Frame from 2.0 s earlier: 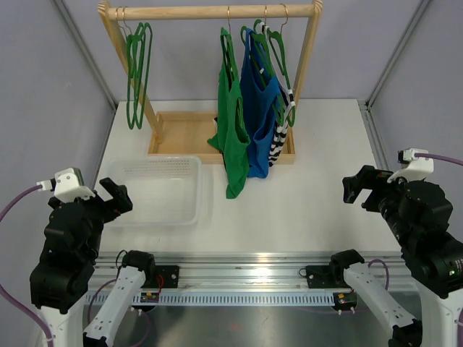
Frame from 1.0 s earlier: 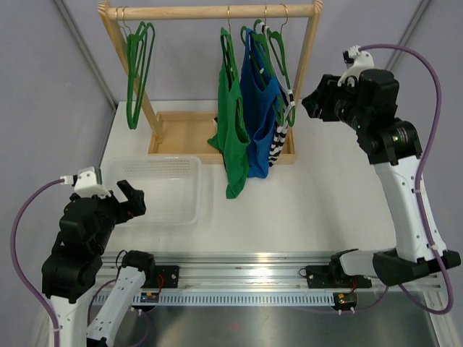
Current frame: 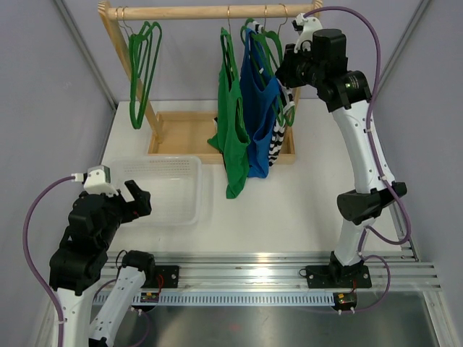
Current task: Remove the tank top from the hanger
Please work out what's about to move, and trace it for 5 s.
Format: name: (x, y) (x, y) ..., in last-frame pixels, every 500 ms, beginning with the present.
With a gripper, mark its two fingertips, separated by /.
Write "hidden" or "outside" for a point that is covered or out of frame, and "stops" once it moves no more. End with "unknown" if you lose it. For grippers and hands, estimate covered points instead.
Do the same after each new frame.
black and white striped tank top: (276, 106) (280, 101) (287, 98) (304, 109) (329, 127) (318, 191) (303, 215) (297, 212) (294, 210) (292, 210) (290, 210)
green hanger: (274, 69) (283, 67) (296, 66) (323, 80) (356, 101) (320, 180) (296, 207) (285, 201) stops
blue tank top: (259, 107) (259, 107) (258, 109) (259, 116) stops
robot's left gripper: (120, 199)/(148, 192) (123, 200)/(151, 193) (123, 200)/(151, 194) (123, 200)/(151, 194) (135, 192)/(161, 189) (157, 163)/(179, 168) (196, 170)/(218, 177) (212, 173)/(235, 176) (230, 171)/(251, 174) (239, 168)/(248, 170) (231, 168)/(231, 168)
robot's right gripper: (277, 74)/(280, 74) (283, 71)/(283, 71) (299, 64)/(299, 64) (330, 86)/(330, 86) (388, 107)/(388, 107) (341, 186)/(341, 186) (308, 209)/(308, 209) (297, 200)/(297, 200) stops

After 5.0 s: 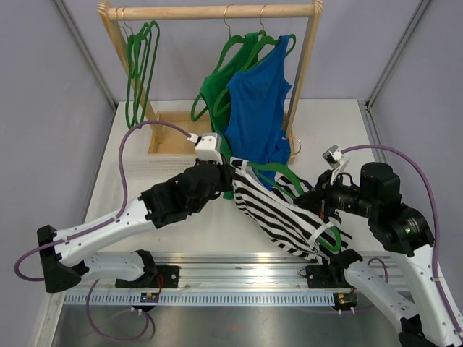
black and white striped tank top: (291, 210) (275, 213) (268, 214) (272, 215) (281, 216) (299, 224) (277, 221) (274, 223) stops
green hanger: (283, 200) (279, 204) (271, 204) (271, 197) (266, 148) (305, 102) (337, 133) (316, 119) (298, 99) (294, 86) (297, 71)
robot's left gripper: (233, 168)/(233, 168) (202, 169)/(202, 169) (186, 171)/(186, 171) (200, 172)/(200, 172) (244, 200)/(244, 200) (265, 239)/(265, 239) (218, 209)/(219, 210) (189, 206)/(213, 217) (181, 208)/(206, 218) stops
robot's right gripper: (295, 199)/(295, 199) (293, 207)/(293, 207) (288, 207)/(288, 207) (293, 202)/(293, 202) (293, 169)/(293, 169) (319, 141)/(319, 141) (347, 150)/(347, 150) (319, 121)/(319, 121) (310, 100)/(310, 100) (298, 88)/(298, 88) (302, 70)/(302, 70)

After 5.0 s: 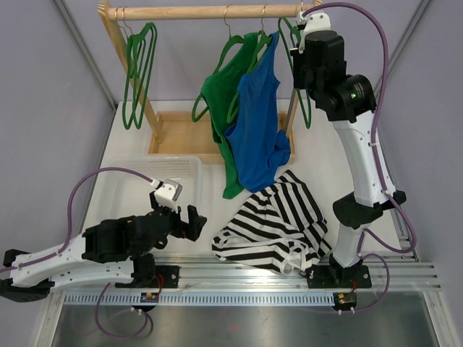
black and white striped tank top: (273, 224) (273, 224) (273, 224) (273, 224) (261, 228) (219, 203) (158, 195) (145, 193) (151, 194) stops
green hanger: (297, 71) (289, 72) (294, 72) (277, 71) (280, 67) (283, 70) (276, 69) (280, 72) stops
robot's left gripper: (181, 208)/(206, 218) (190, 209)/(215, 220) (238, 214)/(263, 226) (266, 230)/(289, 242) (263, 232)/(263, 233) (213, 193)/(214, 193) (150, 178)/(150, 178) (130, 172)/(131, 172) (130, 177)/(153, 169) (130, 182)/(155, 175) (130, 182)/(156, 175)
robot's right gripper: (302, 70)/(302, 70) (294, 73)/(295, 73) (311, 102)/(345, 100) (322, 155)/(353, 149) (317, 166)/(346, 157) (316, 165)/(345, 159) (303, 171)/(330, 167) (300, 168)/(326, 164) (289, 166)/(312, 158) (257, 120)/(277, 118) (240, 57)/(262, 59)

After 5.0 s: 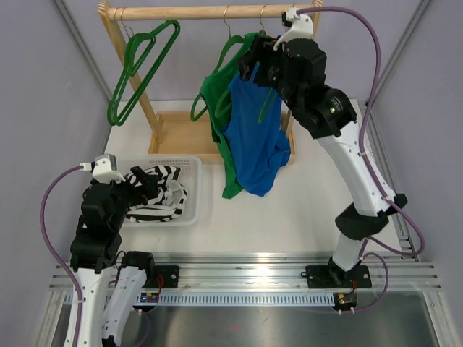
green hanger: (281, 71) (277, 70) (280, 72) (291, 73) (289, 73) (291, 72) (282, 69) (287, 71) (285, 71) (280, 71) (279, 70)
blue tank top: (258, 119) (260, 119) (262, 120) (270, 117) (272, 115) (276, 109) (283, 133) (293, 176) (287, 202) (284, 212) (280, 212)
green hanger: (255, 72) (259, 72) (264, 75) (271, 74) (272, 74) (279, 73) (288, 114) (299, 174) (296, 206) (294, 219) (291, 222)
robot's left gripper: (130, 182)/(156, 175) (134, 182)/(159, 176) (136, 182)/(161, 177) (137, 182)/(162, 177) (137, 182)/(163, 177) (138, 182)/(163, 177) (136, 179)/(162, 175) (143, 157)/(168, 156) (207, 178)/(232, 188) (235, 184)/(241, 186) (220, 181)/(220, 181)
robot's right gripper: (240, 60)/(262, 62) (244, 64)/(257, 64) (257, 62)/(264, 62) (273, 58)/(278, 58) (276, 57)/(276, 57) (286, 50)/(286, 50) (293, 95)/(293, 95) (302, 169)/(302, 169) (290, 200)/(290, 200) (293, 201)/(293, 201) (295, 206)/(295, 206)

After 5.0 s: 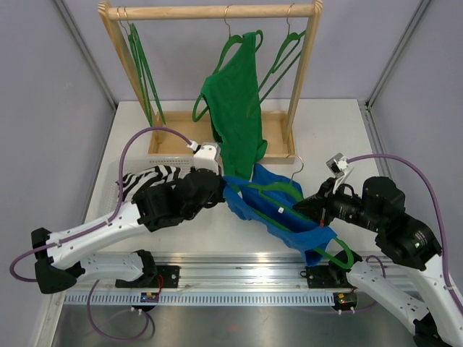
blue tank top: (281, 212) (270, 213) (274, 210) (278, 209) (276, 230) (273, 234) stops
green hanger: (292, 221) (289, 227) (265, 166) (275, 128) (325, 100) (324, 139) (317, 133) (306, 104) (300, 77) (294, 72) (289, 72)
robot's left gripper: (223, 181)/(223, 181) (204, 187)/(204, 187) (227, 215)/(227, 215) (244, 242)/(244, 242) (234, 253)/(234, 253) (210, 222)/(233, 232) (181, 218)/(207, 229) (177, 218)/(202, 229) (178, 218)/(202, 229) (180, 218)/(204, 229) (222, 220)/(247, 234)
robot's right gripper: (295, 205)/(295, 205) (300, 218)/(300, 218) (291, 173)/(291, 173) (295, 145)/(295, 145) (348, 124)/(348, 124) (339, 131)/(339, 131) (326, 123)/(326, 123) (306, 79)/(306, 79) (308, 51)/(308, 51) (296, 59)/(296, 59) (305, 70)/(340, 67)

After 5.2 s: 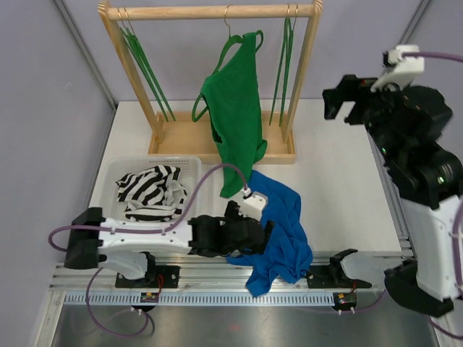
blue tank top: (273, 234) (273, 235) (260, 230) (217, 213) (162, 194) (156, 194) stops
robot's left gripper: (241, 223)/(265, 237) (261, 240)/(279, 251) (257, 232)/(257, 232) (191, 167)/(191, 167) (127, 147)/(127, 147) (152, 180)/(152, 180) (154, 188)/(166, 185) (155, 149)/(183, 150) (170, 110)/(201, 116) (192, 67)/(222, 75) (217, 59)/(229, 63)
robot's right gripper: (325, 90)/(361, 89) (318, 165)/(345, 154) (320, 176)/(345, 161) (316, 173)/(341, 159) (310, 167)/(334, 154) (293, 163)/(314, 151) (288, 166)/(308, 155) (288, 159)/(305, 148) (293, 172)/(309, 159) (295, 190)/(309, 177) (297, 207)/(309, 194)

